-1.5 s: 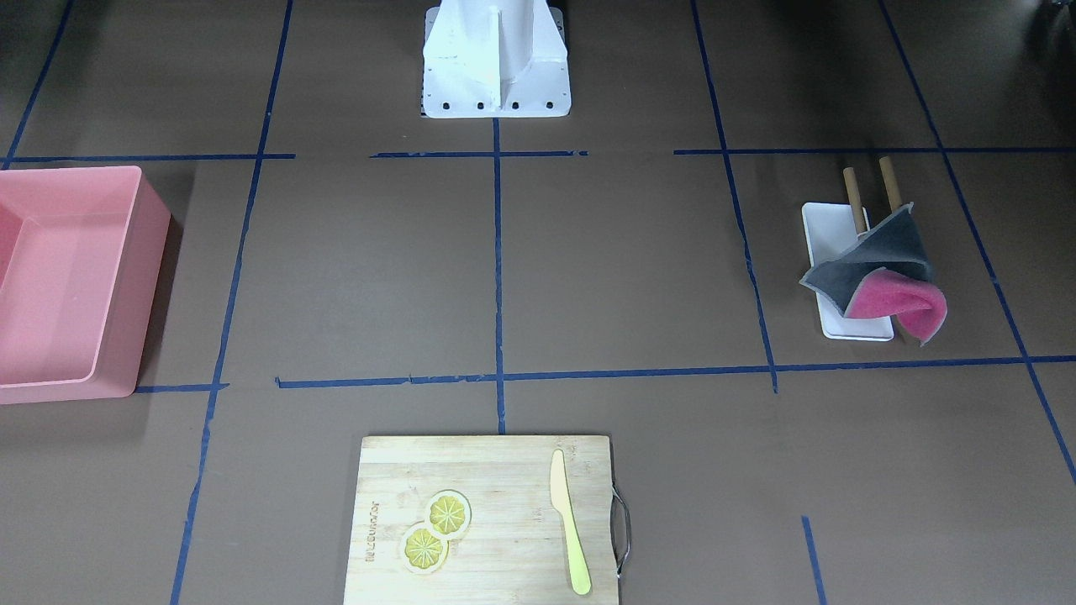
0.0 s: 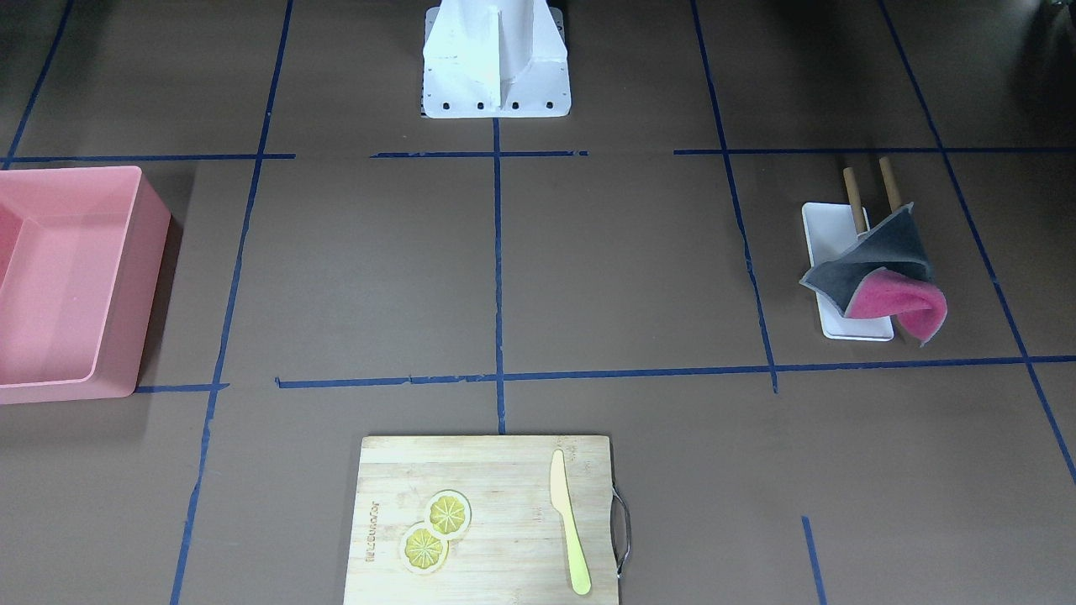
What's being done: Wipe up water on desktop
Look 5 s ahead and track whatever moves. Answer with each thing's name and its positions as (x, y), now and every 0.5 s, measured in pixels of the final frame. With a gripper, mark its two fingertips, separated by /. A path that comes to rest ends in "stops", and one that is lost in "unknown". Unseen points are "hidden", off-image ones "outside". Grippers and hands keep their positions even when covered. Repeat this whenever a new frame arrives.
pink and grey cloth: (881, 279) (881, 279) (881, 279) (881, 279) (881, 279) (881, 279) (881, 279) (881, 279) (880, 279) (881, 280) (917, 293)
robot's left gripper: outside (1065, 234)/(1010, 232) (990, 259)/(938, 254) (979, 303)/(930, 300) (967, 306)/(926, 303) (953, 296)/(915, 291) (954, 299)/(917, 296) (955, 302)/(919, 299) (949, 302)/(922, 299) (937, 300)/(933, 300) (959, 300)/(958, 300)

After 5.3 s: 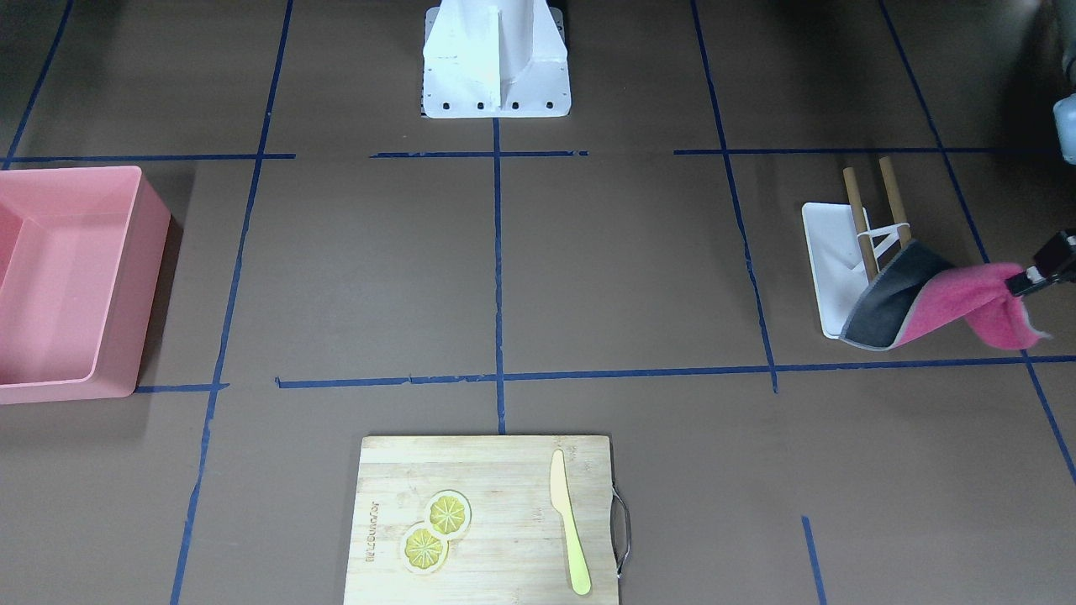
pink and grey cloth: (940, 301) (951, 282) (931, 274) (841, 271) (761, 255) (687, 230) (612, 206) (572, 189) (557, 178) (542, 167) (538, 160)
robot's left gripper: (1011, 291)/(1009, 290) (1031, 259)/(1030, 258) (990, 241)/(988, 241) (891, 242)/(890, 242) (790, 226)/(788, 226) (704, 204)/(702, 203) (629, 174)/(627, 173) (577, 145)/(575, 144) (555, 129)/(553, 128) (546, 120)/(544, 119) (549, 122)/(547, 121)
robot's right gripper: outside outside outside (103, 242)/(30, 271) (346, 196)/(274, 241) (483, 150)/(426, 198) (525, 120)/(478, 172) (533, 117)/(488, 170) (536, 121)/(491, 174) (539, 121)/(494, 173) (541, 121)/(504, 166)

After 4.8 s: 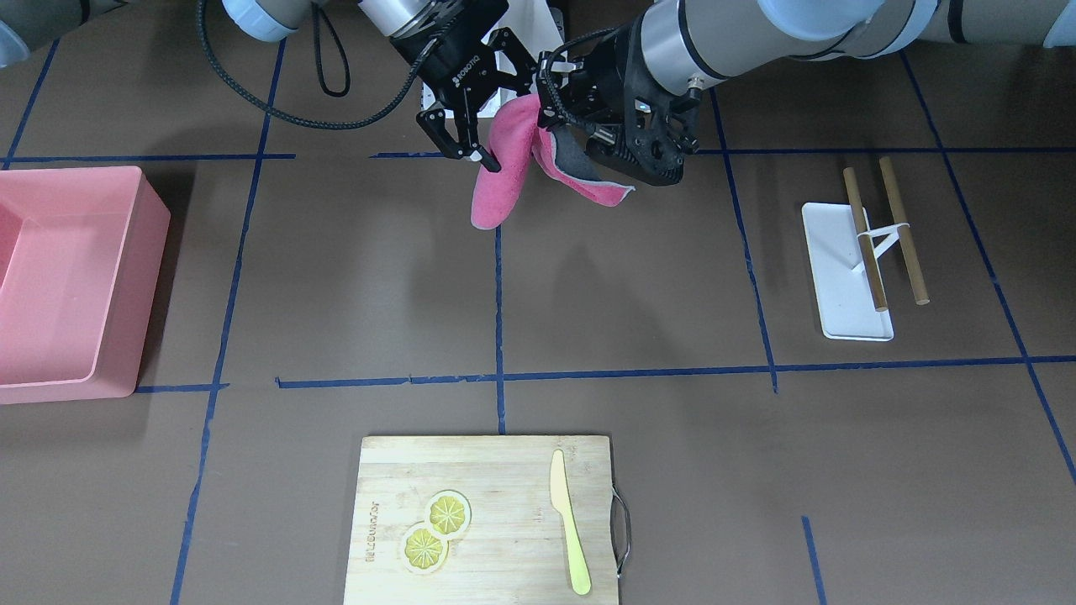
pink and grey cloth: (535, 161) (541, 159) (548, 157) (543, 160) (535, 166) (527, 171) (473, 184) (418, 196) (373, 199) (357, 198) (368, 219)
robot's left gripper: (547, 120)/(545, 119) (551, 123)/(549, 123) (551, 121)/(549, 120) (552, 121)/(548, 119) (580, 129)/(526, 104) (590, 136)/(524, 106) (625, 154)/(559, 127) (688, 212)/(618, 194) (748, 248)/(674, 231) (808, 263)/(732, 247) (836, 266)/(759, 249)
robot's right gripper: (540, 120)/(499, 170) (539, 129)/(513, 160) (529, 142)/(529, 143) (530, 140)/(529, 141) (528, 137)/(527, 138) (525, 136)/(524, 137) (477, 126)/(476, 127) (413, 163)/(412, 163) (346, 173)/(345, 174) (344, 139)/(343, 140) (365, 145)/(364, 145)

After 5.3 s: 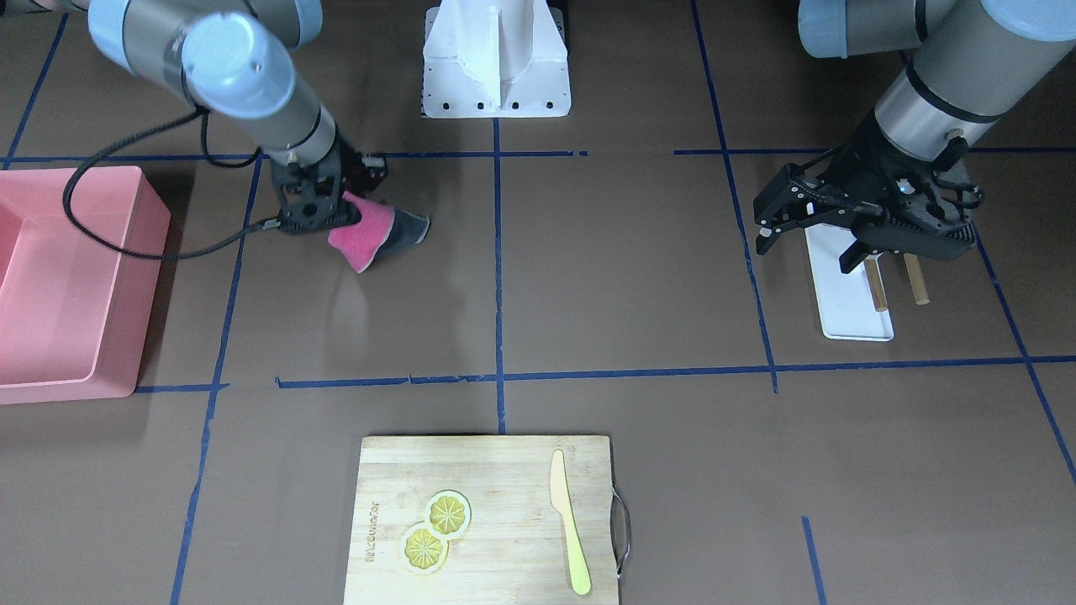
pink and grey cloth: (375, 232) (333, 286) (303, 327) (299, 342) (360, 287) (389, 246) (408, 215) (362, 258) (297, 289) (208, 303) (131, 313)
robot's left gripper: (838, 265)/(762, 248) (839, 266)/(763, 248) (841, 265)/(765, 248) (846, 266)/(771, 250) (856, 271)/(780, 255) (865, 272)/(789, 257) (898, 275)/(822, 261) (1051, 284)/(967, 267) outside outside outside
robot's right gripper: (361, 198)/(360, 199) (304, 281)/(303, 281) (231, 348)/(230, 348) (280, 328)/(279, 328) (364, 257)/(363, 256) (409, 176)/(408, 176) (392, 188)/(391, 188) (330, 256)/(328, 256) (262, 326)/(261, 325) (185, 356)/(184, 355) (82, 239)/(81, 239)

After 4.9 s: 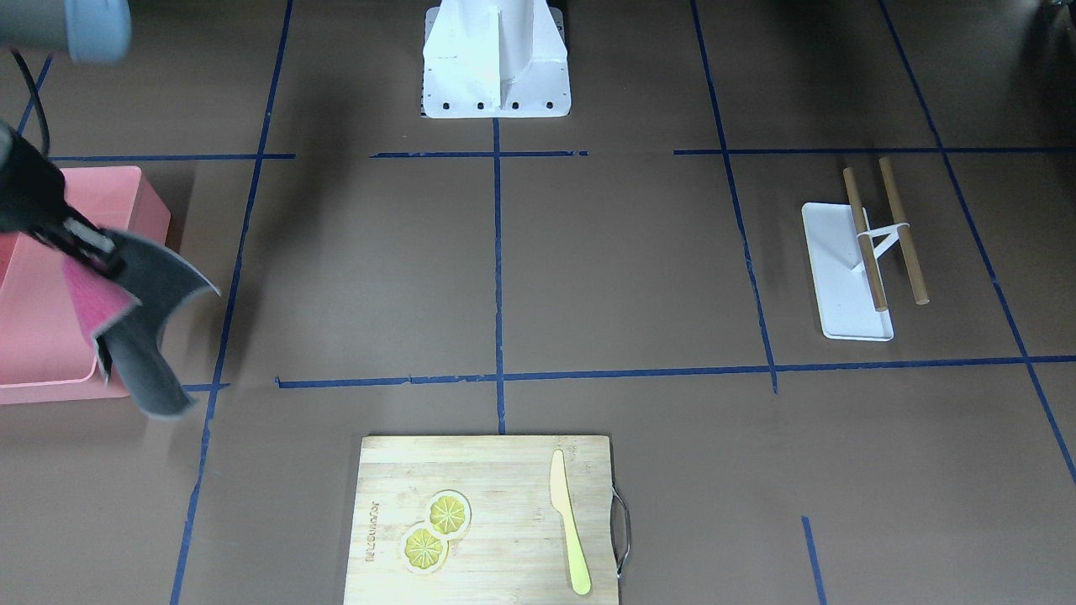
pink and grey cloth: (138, 314) (105, 308) (73, 302) (47, 297) stops
robot's right gripper: (113, 269)/(112, 268) outside outside outside outside outside outside outside outside outside outside

